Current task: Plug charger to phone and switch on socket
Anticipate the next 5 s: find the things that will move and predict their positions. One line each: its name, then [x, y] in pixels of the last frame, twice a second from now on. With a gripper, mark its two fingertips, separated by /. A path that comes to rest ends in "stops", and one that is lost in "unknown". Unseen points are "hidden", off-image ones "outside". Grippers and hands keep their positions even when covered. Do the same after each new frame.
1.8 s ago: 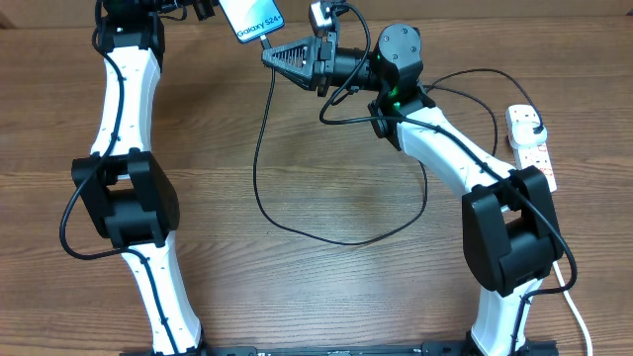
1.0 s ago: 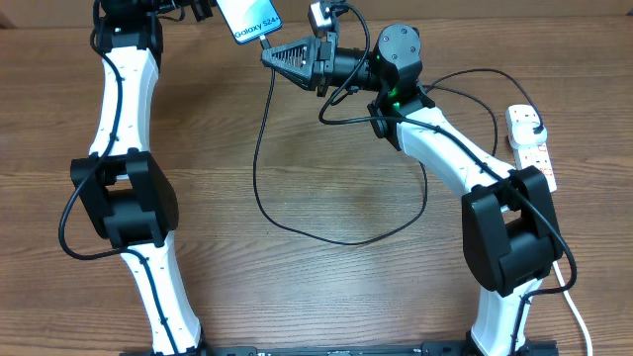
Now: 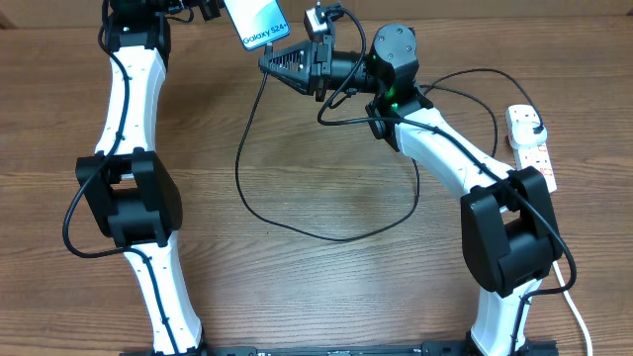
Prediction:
blue-screen Galaxy smartphone: [253, 10] [246, 16] [248, 24] [240, 25] [239, 24] [251, 28] [248, 28] [247, 28] [251, 28] [246, 29] [214, 30]
robot's right gripper: [265, 63]/[265, 63] [262, 74]/[262, 74] [263, 76]/[263, 76] [280, 66]/[280, 66] [257, 90]/[257, 90] [258, 89]/[258, 89] [260, 88]/[260, 88] [262, 86]/[262, 86] [264, 86]/[264, 86] [267, 77]/[269, 82] [314, 98]/[328, 119]

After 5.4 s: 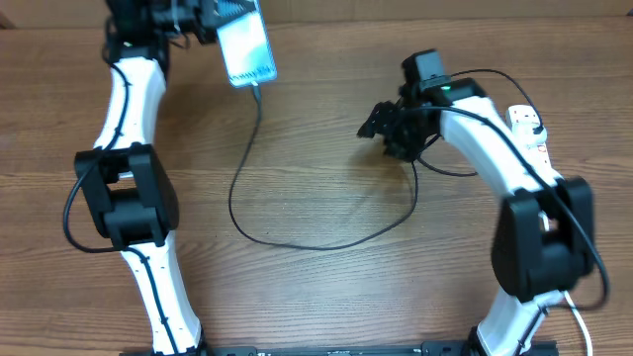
blue-screen Galaxy smartphone: [244, 46] [284, 91] [311, 143] [327, 164] [325, 164] [326, 168] [330, 170] stops
black charger cable: [380, 155] [399, 172] [410, 190] [413, 197] stops
robot's left gripper: [258, 12]/[258, 12] [287, 67]/[287, 66] [314, 124]/[315, 124] [334, 147]/[336, 146] [329, 148]/[336, 146] [326, 154]/[338, 149] [310, 155]/[346, 143] [257, 122]/[304, 118] [251, 99]/[306, 97] stops
robot's right gripper: [364, 131]/[388, 146] [384, 103]/[413, 117] [386, 106]/[416, 119] [389, 111]/[419, 125] [390, 112]/[420, 126] [390, 112]/[420, 126] [390, 112]/[420, 126] [383, 111]/[426, 130] [401, 103]/[443, 126] [541, 94]/[575, 125] [533, 108]/[566, 133]

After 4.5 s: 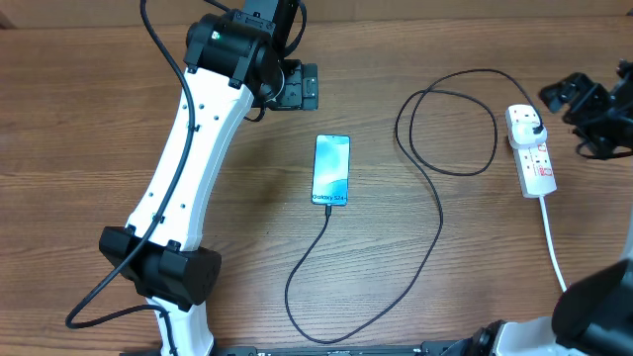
robot's right gripper: [541, 94]/[575, 125] [533, 108]/[566, 133] [514, 122]/[545, 147] [512, 121]/[544, 145] [512, 122]/[544, 144] [511, 122]/[542, 144] [508, 121]/[539, 142] [509, 120]/[539, 142] [509, 120]/[541, 143] stops

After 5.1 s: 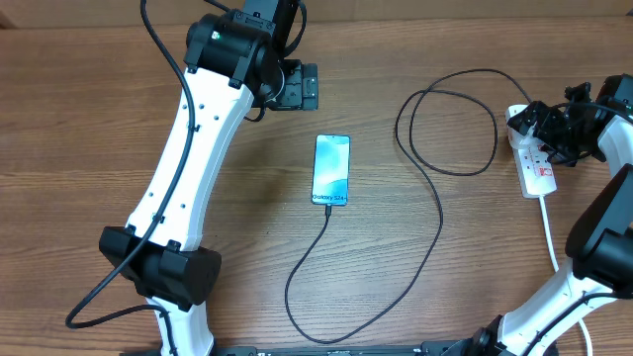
robot's left gripper: [251, 99]/[306, 97] [251, 99]/[306, 97] [251, 99]/[306, 97] [251, 99]/[306, 97] [251, 99]/[306, 97] [251, 99]/[306, 97] [251, 99]/[306, 97] [251, 99]/[306, 97] [251, 99]/[306, 97] [253, 91]/[308, 94] [239, 139]/[292, 143]
robot's right gripper: [511, 123]/[543, 145] [510, 123]/[542, 145] [507, 124]/[537, 146] [508, 130]/[539, 158] [545, 118]/[589, 154] [552, 122]/[602, 158] [549, 121]/[598, 156] stops

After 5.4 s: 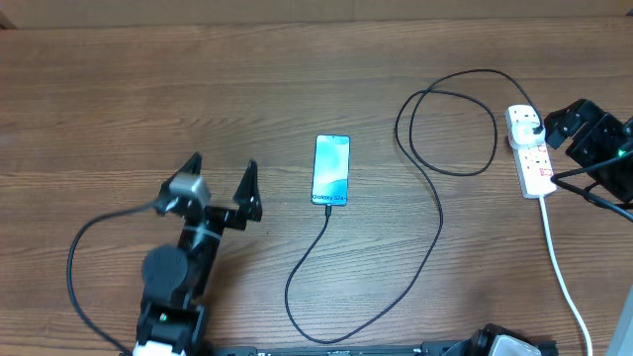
robot's left gripper: [201, 155]/[253, 162] [179, 195]/[229, 198] [169, 211]/[220, 210] [161, 209]/[215, 208] stops
robot's right gripper: [548, 121]/[596, 156] [548, 121]/[596, 156] [548, 121]/[596, 156] [548, 121]/[596, 156] [548, 121]/[596, 156] [554, 107]/[603, 141] [475, 112]/[525, 111] [438, 190]/[484, 181] [442, 202]/[490, 196] stops

